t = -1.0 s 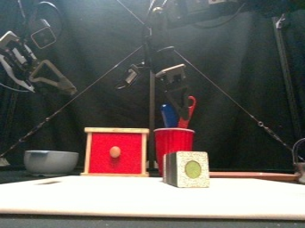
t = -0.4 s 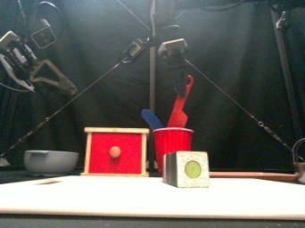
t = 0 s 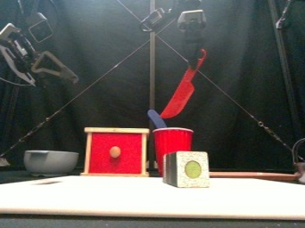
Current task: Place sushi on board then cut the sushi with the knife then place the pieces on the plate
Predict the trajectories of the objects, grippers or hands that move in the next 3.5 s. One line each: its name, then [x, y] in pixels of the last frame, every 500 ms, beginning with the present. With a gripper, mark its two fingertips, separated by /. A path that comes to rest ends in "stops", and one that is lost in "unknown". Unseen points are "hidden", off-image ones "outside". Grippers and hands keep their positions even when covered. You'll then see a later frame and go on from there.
red plastic knife: [183, 89] [200, 64] [192, 58] [188, 67] [183, 90] [173, 96] [172, 102] [172, 102]
robot's left gripper: [68, 82]/[68, 82] [77, 66]/[77, 66] [78, 64]/[78, 64] [86, 59]/[75, 41] [105, 69]/[93, 49] [121, 94]/[109, 78] [132, 110]/[126, 96] [131, 119]/[128, 108]
robot's right gripper: [188, 67]/[188, 67] [214, 45]/[214, 46] [216, 38]/[216, 40] [227, 54]/[225, 56] [219, 74]/[218, 76] [209, 79]/[208, 80] [207, 84]/[206, 86] [207, 84]/[206, 85]

